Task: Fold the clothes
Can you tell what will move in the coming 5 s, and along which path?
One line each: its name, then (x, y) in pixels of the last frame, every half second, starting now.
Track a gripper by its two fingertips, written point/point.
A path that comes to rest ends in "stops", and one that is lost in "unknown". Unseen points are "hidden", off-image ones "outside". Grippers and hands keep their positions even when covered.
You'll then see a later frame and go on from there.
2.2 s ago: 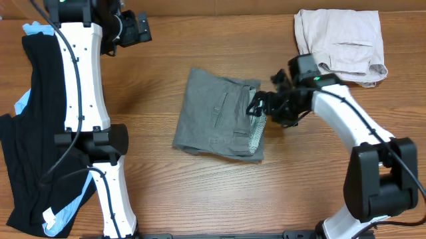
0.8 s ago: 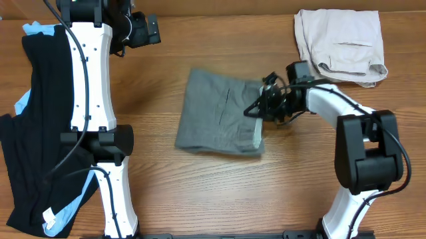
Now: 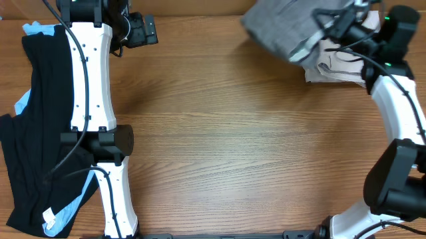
folded gray shorts: (293, 23) (331, 20) (344, 30) (344, 36) stops
robot's right gripper: (316, 13)/(317, 14) outside (350, 30)/(351, 31) (358, 49)/(367, 64) (383, 8)/(407, 18) (349, 28)/(377, 34) (340, 42)/(368, 49) (373, 8)/(411, 16) (383, 26)/outside (368, 57)/(411, 65) (337, 70)/(383, 68)

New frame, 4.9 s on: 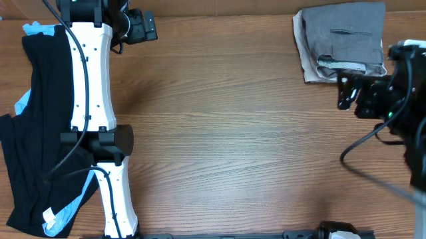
robot's left gripper: (119, 42)/(153, 34) (119, 42)/(153, 34) (119, 42)/(153, 34) (119, 42)/(153, 34) (119, 42)/(153, 34) (119, 42)/(153, 34) (119, 42)/(153, 34) (119, 42)/(153, 34) (126, 59)/(163, 52) (88, 91)/(131, 83) (103, 104)/(141, 99)
robot's right gripper: (338, 75)/(382, 76) (318, 95)/(360, 89) (309, 123)/(347, 116) (309, 130)/(346, 124) (304, 135)/(339, 133) stops

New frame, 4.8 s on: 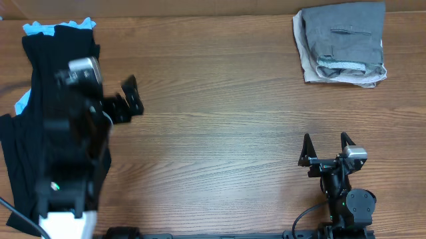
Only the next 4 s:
robot's left gripper: (93, 87)/(133, 80) (111, 126)/(146, 124) (117, 139)/(150, 138) stops

